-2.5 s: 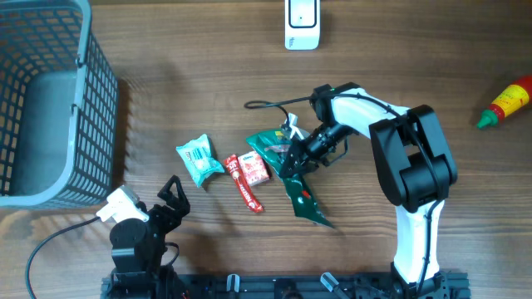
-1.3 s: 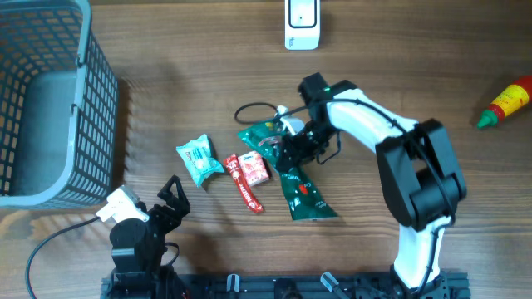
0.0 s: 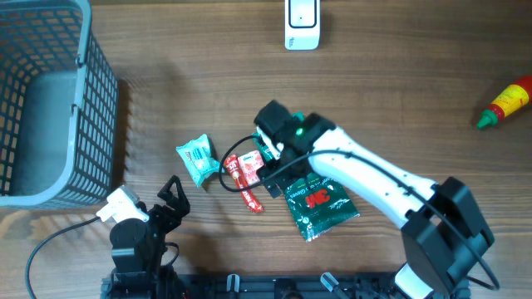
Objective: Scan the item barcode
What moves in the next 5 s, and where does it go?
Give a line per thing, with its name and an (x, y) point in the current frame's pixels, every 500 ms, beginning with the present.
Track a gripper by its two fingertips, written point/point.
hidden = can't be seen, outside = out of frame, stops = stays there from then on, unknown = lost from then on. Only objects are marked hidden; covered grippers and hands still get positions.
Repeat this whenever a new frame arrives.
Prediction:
green glove package: (305, 176) (305, 176) (306, 177) (304, 190) (283, 196) (257, 179) (245, 164) (239, 154) (232, 168) (226, 186) (221, 189)
small pink tissue pack: (253, 168) (252, 168) (251, 168) (250, 174) (242, 195) (238, 202) stops
red Nescafe stick sachet: (243, 184) (243, 184) (243, 184) (238, 191) (222, 215) (214, 223) stops
robot's right gripper: (270, 185)/(303, 162) (279, 182)/(312, 163) (275, 186)/(304, 168) (296, 184)/(296, 183) (269, 201)/(270, 200) (249, 178)/(249, 178) (236, 154)/(237, 154) (233, 145)/(233, 146) (231, 163)/(231, 163) (217, 191)/(218, 191) (223, 183)/(228, 186)

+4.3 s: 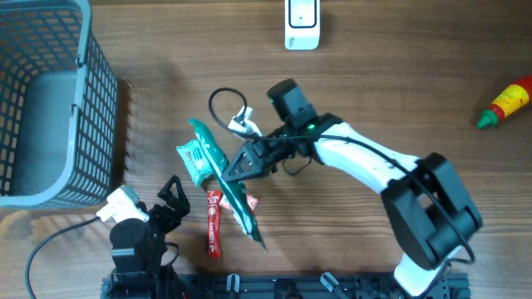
green glove package: (228, 183) (224, 189) (216, 187) (214, 189) (214, 189) (213, 191) (215, 188) (253, 198) (273, 190) (291, 133) (312, 75)
red Nescafe stick sachet: (214, 223) (214, 223) (204, 226) (196, 226) stops
robot's right gripper: (224, 180)/(224, 180) (222, 191)/(222, 191) (231, 173)/(236, 176) (230, 174)/(237, 177) (221, 180)/(232, 179) (213, 184)/(221, 184) (219, 180)/(220, 180) (248, 188)/(248, 188) (269, 190)/(270, 190) (290, 130)/(290, 130) (315, 72)/(315, 71)

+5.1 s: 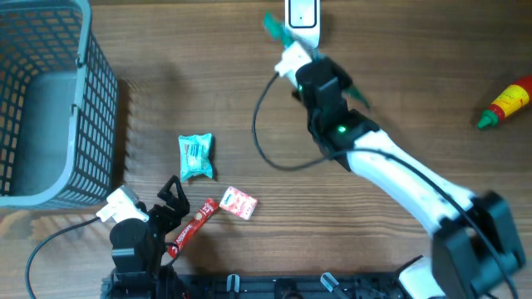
green glove package: (316, 63) (331, 28) (349, 10) (403, 31) (457, 51) (469, 62) (481, 73) (488, 77) stops
red and yellow sauce bottle: (510, 100) (510, 100) (510, 100) (510, 100) (510, 100) (517, 111) (523, 123) (525, 128) stops
robot's right gripper: (321, 54)/(321, 54) (329, 24)/(329, 24) (340, 2)/(340, 1) (351, 2)/(351, 2) (457, 38)/(457, 38) (480, 71)/(516, 69) (438, 14)/(483, 22) (364, 45)/(400, 68) (279, 135)/(322, 142) (232, 195)/(262, 199) (237, 206)/(263, 215)

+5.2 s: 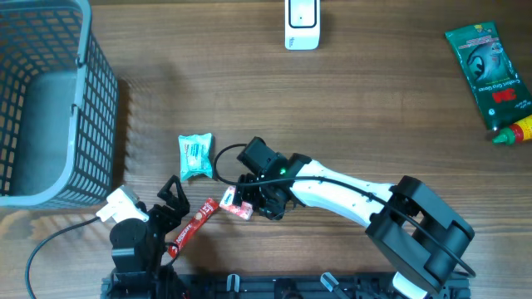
small pink tissue pack: (238, 203) (244, 195) (252, 181) (265, 151) (257, 152) (251, 170) (247, 161) (254, 150) (278, 98) (286, 44) (296, 21)
robot's right gripper: (234, 203)/(258, 212) (240, 209)/(242, 210) (263, 179)/(264, 179) (279, 149)/(280, 148) (261, 145)/(262, 143) (257, 159)/(257, 156) (255, 154)/(255, 152) (263, 158)/(264, 159) (282, 108)/(282, 109) (281, 55)/(281, 57) (294, 27)/(293, 29)

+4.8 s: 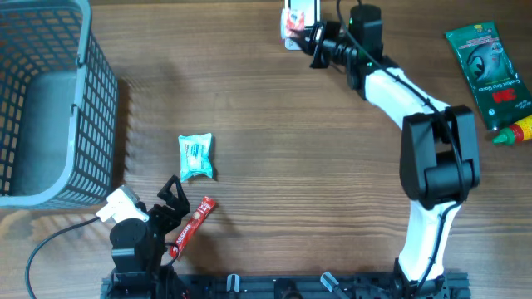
small pink tissue pack: (293, 23) (301, 17) (303, 24) hidden (497, 114) stops
teal wipes packet: (195, 156) (195, 156) (195, 156) (195, 156) (195, 156) (195, 156) (195, 156) (195, 156) (195, 156) (192, 167) (239, 145)
robot's right gripper: (291, 31)/(291, 33) (295, 26)/(294, 27) (351, 49)/(351, 50) (472, 83)/(472, 86) (485, 86)/(497, 113) (393, 53)/(414, 85) (250, 102)/(283, 110) (185, 136)/(216, 129) (188, 149)/(216, 146) (194, 161)/(195, 161) (247, 136)/(248, 137)

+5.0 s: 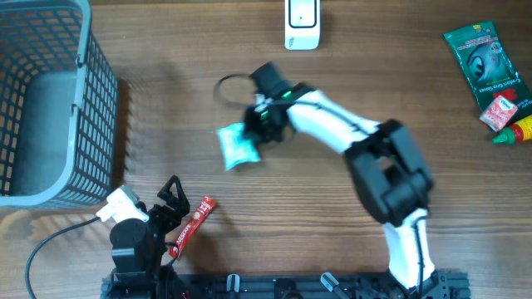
teal wipes packet: (239, 145) (272, 181) (261, 170) (260, 169) (282, 173) (316, 178) (348, 167) (352, 138) (332, 90) (309, 25) (318, 18)
robot's right gripper: (247, 136)/(248, 137) (283, 177)/(284, 177) (273, 172)/(274, 173) (273, 172)/(273, 173) (298, 165)/(298, 166) (327, 172)/(328, 173) (382, 158)/(383, 160) (392, 130)/(393, 131) (349, 80)/(350, 81) (325, 18)/(325, 19) (322, 5)/(323, 6)

